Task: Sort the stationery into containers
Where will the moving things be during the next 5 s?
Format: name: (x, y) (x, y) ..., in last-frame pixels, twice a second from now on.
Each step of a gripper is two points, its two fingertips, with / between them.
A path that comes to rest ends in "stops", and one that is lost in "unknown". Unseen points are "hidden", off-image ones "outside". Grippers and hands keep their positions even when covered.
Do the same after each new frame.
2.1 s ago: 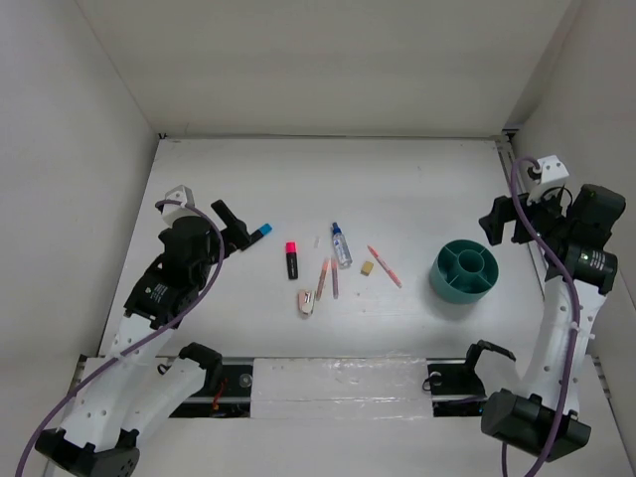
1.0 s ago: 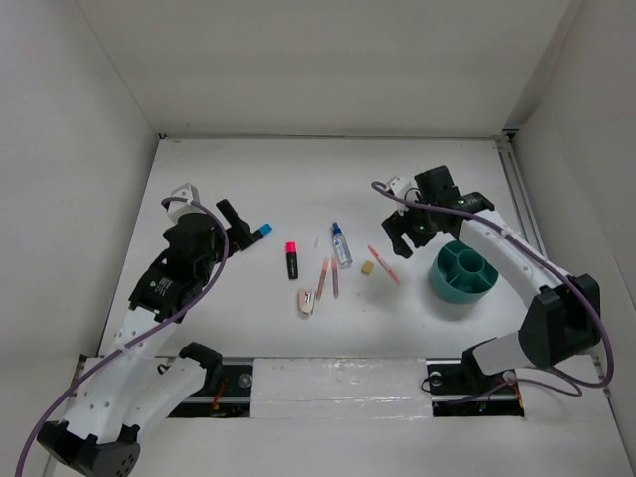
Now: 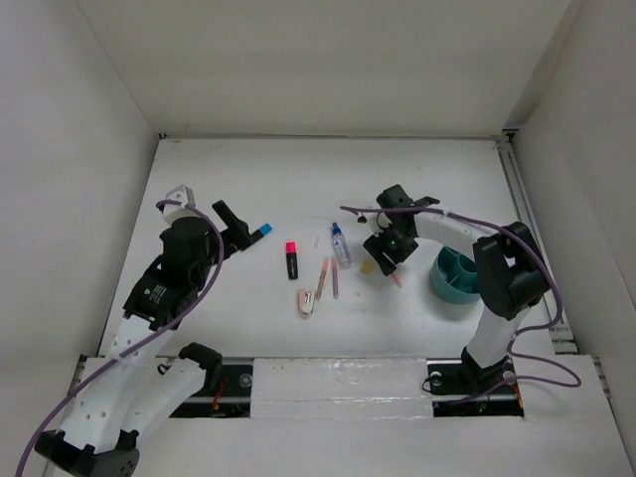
orange highlighter pen: (385, 266) (386, 264) (390, 259) (394, 246) (405, 217) (416, 212) (417, 213) (417, 213) (417, 213) (416, 211) (414, 208)
robot's left gripper: (210, 241)/(245, 225) (209, 241)/(245, 224) (210, 240)/(245, 224) (218, 237)/(254, 224) (288, 242)/(324, 239) (308, 233)/(339, 234) (297, 233)/(321, 234) (301, 240)/(322, 242) (307, 240)/(322, 241) (311, 240)/(322, 241) (316, 241)/(318, 241)
robot's right gripper: (386, 274)/(399, 261) (387, 273)/(399, 261) (393, 266)/(396, 262) (395, 261)/(396, 261) (414, 216)/(414, 215) (421, 218)/(421, 217) stops

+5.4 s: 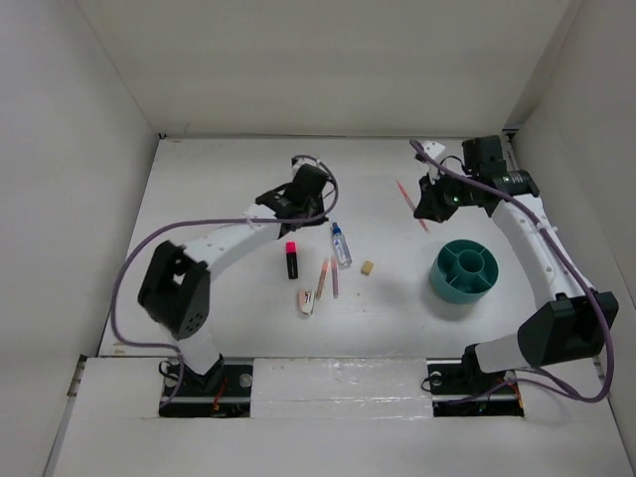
orange highlighter pen: (412, 207) (373, 210) (350, 227) (344, 239) (337, 234) (332, 219) (333, 216) (336, 214) stops
clear pen cap: hidden (301, 157) (315, 171) (318, 180) (311, 181) (302, 175) (303, 172) (311, 172) (316, 174) stops
robot's left gripper: (317, 216)/(319, 216) (273, 137)/(274, 137) (313, 172)/(314, 172) (319, 175)/(320, 175) (309, 179)/(310, 179) (296, 175)/(297, 175) (301, 172)/(302, 172) (309, 173)/(310, 173) (314, 175)/(315, 175) stops
robot's right gripper: (416, 213)/(416, 213) (366, 206)/(366, 206) (355, 232)/(355, 232) (347, 251)/(347, 250) (343, 240)/(343, 240) (335, 225)/(335, 225) (335, 225)/(335, 225) (340, 222)/(340, 222) stops

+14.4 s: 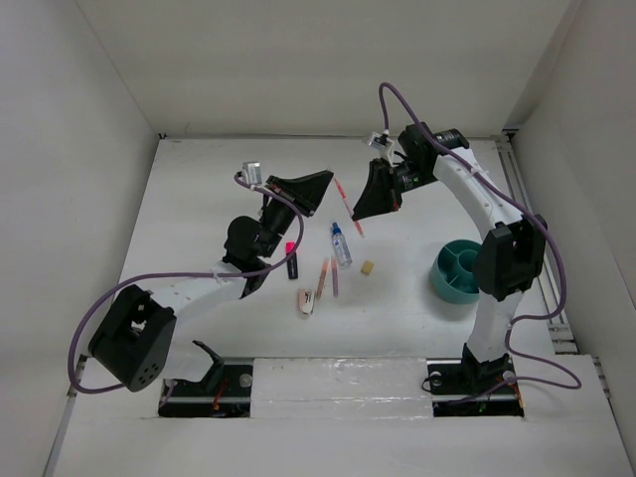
orange highlighter pen: (349, 208) (349, 208) (349, 208) (349, 208) (349, 208) (349, 208) (349, 208) (349, 207) (351, 207) (356, 207) (363, 209)
clear pen cap: (331, 170) (327, 166) (333, 170) (333, 167) (331, 165) (332, 166) (332, 166) (332, 170) (337, 173) (342, 177) (351, 180)
robot's left gripper: (329, 171)/(330, 171) (325, 167)/(326, 167) (332, 171)/(333, 171) (331, 168)/(332, 168) (329, 166)/(330, 166) (330, 167)/(330, 167) (330, 167)/(331, 167) (330, 171)/(331, 171) (338, 176)/(339, 176) (342, 178)/(343, 178) (351, 182)/(352, 182)

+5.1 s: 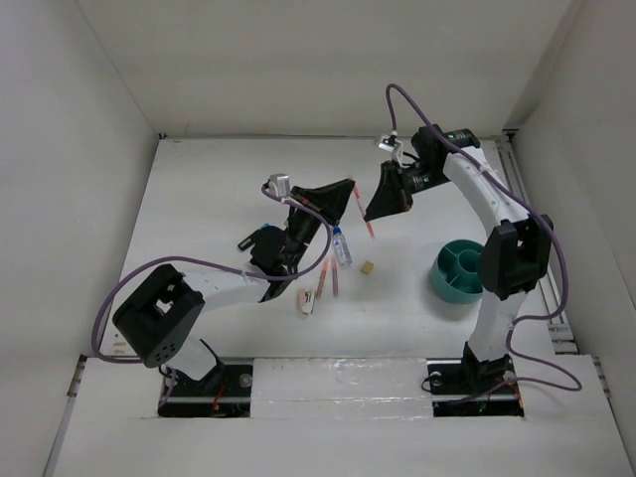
orange highlighter pen: (364, 210) (366, 210) (367, 210) (370, 204) (373, 197) (375, 195) (393, 181) (437, 183) (479, 206) (499, 224) (500, 231)
clear pen cap: (352, 180) (356, 179) (362, 178) (372, 173) (381, 167) (384, 165) (404, 153) (450, 156) (494, 181) (516, 200) (516, 207)
robot's left gripper: (352, 182)/(353, 182) (355, 182)/(356, 182) (361, 181)/(362, 181) (369, 195)/(370, 195) (364, 213)/(365, 213) (358, 210)/(359, 211) (346, 211)/(347, 212) (332, 216)/(333, 217) (327, 223)/(328, 223) (317, 229)/(318, 230) (311, 235)/(312, 235)
robot's right gripper: (363, 216)/(363, 216) (365, 217)/(365, 217) (367, 217)/(367, 216) (367, 207)/(367, 207) (370, 205)/(370, 205) (370, 205)/(370, 205) (388, 188)/(388, 188) (432, 187)/(432, 187) (472, 214)/(473, 213) (493, 231)/(494, 231) (495, 239)/(496, 239)

